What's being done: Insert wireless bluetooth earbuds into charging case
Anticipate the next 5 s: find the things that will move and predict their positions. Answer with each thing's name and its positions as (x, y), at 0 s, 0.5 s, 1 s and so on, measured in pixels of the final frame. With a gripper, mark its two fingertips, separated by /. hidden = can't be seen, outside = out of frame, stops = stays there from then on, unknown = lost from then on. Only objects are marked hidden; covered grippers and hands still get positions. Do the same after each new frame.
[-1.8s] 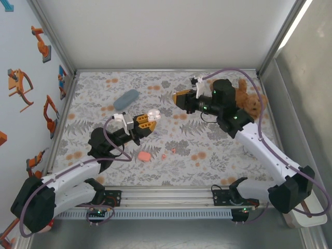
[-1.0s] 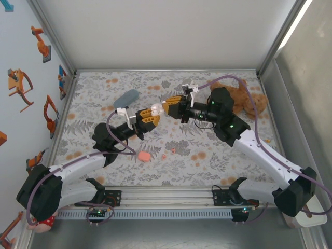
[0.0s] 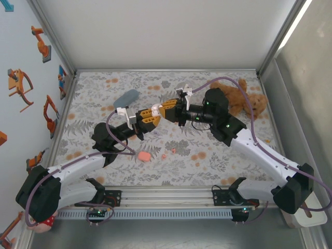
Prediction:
robot's right gripper: (159, 109)/(160, 107) (158, 110)/(160, 107) (158, 110)/(159, 107) (158, 110)/(161, 105) (166, 103)/(175, 92) (163, 108)/(170, 98) (160, 113)/(165, 104) (157, 115)/(159, 106) stops

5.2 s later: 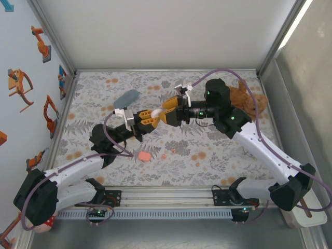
white round charging case: (157, 113) (158, 114) (158, 114) (158, 114) (157, 112) (159, 110) (163, 108) (165, 122) (167, 132) (169, 135) (171, 136)
robot's left gripper: (158, 115)/(159, 118) (159, 116)/(160, 119) (159, 116)/(160, 119) (158, 115)/(159, 118) (157, 114)/(158, 117) (153, 109)/(157, 119) (138, 109)/(146, 120) (126, 114)/(136, 125) (127, 115)/(137, 126) (127, 115)/(137, 126) (124, 114)/(136, 124)
robot's right gripper: (159, 115)/(162, 107) (159, 116)/(160, 110) (159, 114)/(160, 111) (159, 116)/(160, 110) (159, 116)/(161, 111) (161, 113)/(162, 110) (166, 107)/(167, 105) (167, 124)/(169, 123) (169, 133)/(170, 133) (168, 133)/(173, 133) (171, 127)/(178, 126)

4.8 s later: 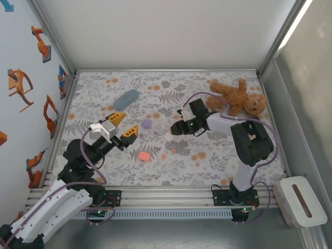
pink charging case: (144, 156) (144, 156) (144, 156) (144, 156) (144, 156) (144, 156) (144, 156) (144, 156) (144, 157) (145, 153) (147, 131)
robot's left gripper: (125, 114)/(136, 125) (119, 113)/(133, 120) (99, 118)/(114, 117) (89, 124)/(101, 116) (91, 124)/(101, 116) (90, 125)/(101, 116) (90, 125)/(101, 117) (90, 125)/(101, 116) (90, 125)/(100, 116) (92, 127)/(102, 119) (108, 122)/(114, 118)
robot's right gripper: (170, 132)/(176, 132) (172, 122)/(181, 119) (163, 137)/(174, 126) (155, 159)/(160, 143) (147, 160)/(151, 144) (144, 163)/(149, 147) (145, 163)/(149, 147) (144, 163)/(147, 151) (144, 163)/(146, 154) (144, 158)/(146, 150) (146, 134)/(149, 125)

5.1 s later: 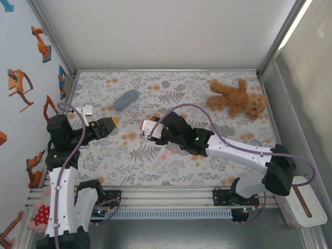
pink charging case: (147, 126) (146, 122) (146, 121) (146, 121) (146, 120) (145, 119) (141, 114) (138, 111) (136, 108) stops
robot's left gripper: (112, 122)/(118, 120) (128, 124)/(132, 125) (139, 123)/(142, 124) (143, 124)/(145, 125) (144, 124)/(145, 125) (144, 123)/(145, 123) (139, 117)/(140, 118) (134, 113)/(136, 114) (132, 110)/(134, 112) stops
robot's right gripper: (147, 132)/(149, 122) (147, 126)/(149, 115) (146, 128)/(148, 117) (146, 127)/(148, 117) (146, 127)/(148, 117) (145, 130)/(150, 111) (149, 124)/(159, 102) (155, 120)/(166, 101) (155, 116)/(164, 100) (149, 115)/(155, 100) (143, 109)/(149, 94)

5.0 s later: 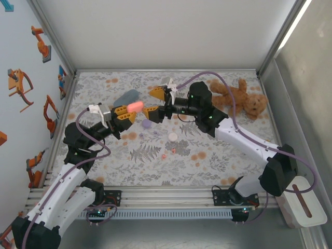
pink charging case: (135, 107) (136, 108) (136, 106) (135, 109) (133, 113) (132, 117) (130, 121) stops
robot's left gripper: (133, 109)/(135, 112) (134, 110)/(136, 113) (134, 110)/(136, 113) (134, 111)/(136, 114) (131, 118)/(133, 121) (128, 123)/(130, 127) (127, 126)/(129, 129) stops
robot's right gripper: (143, 109)/(149, 94) (140, 108)/(146, 93) (139, 104)/(145, 90) (139, 101)/(145, 87) (157, 93)/(169, 86) (163, 121)/(171, 119) (158, 145)/(165, 143) (159, 154)/(164, 152) (159, 156)/(164, 154) stops

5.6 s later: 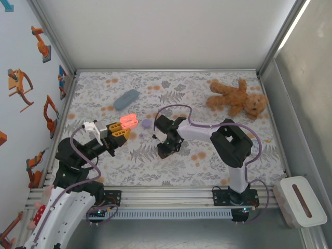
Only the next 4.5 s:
pink charging case: (129, 121) (129, 121) (130, 120) (132, 115) (135, 112) (136, 111) (136, 112) stops
pink earbud: hidden hidden hidden hidden (142, 109) (134, 112) (132, 113) (132, 115) stops
robot's left gripper: (126, 126)/(128, 128) (126, 126)/(128, 128) (127, 124)/(129, 127) (130, 119)/(132, 122) (133, 116)/(135, 118) (135, 117)/(136, 119) stops
robot's right gripper: (161, 157)/(164, 156) (160, 152)/(162, 150) (157, 129)/(160, 127) (153, 111)/(156, 107) (142, 109)/(144, 105) (133, 111)/(134, 107) (132, 113)/(134, 109) (131, 116)/(134, 110) (133, 115)/(137, 104) (147, 100)/(159, 86)

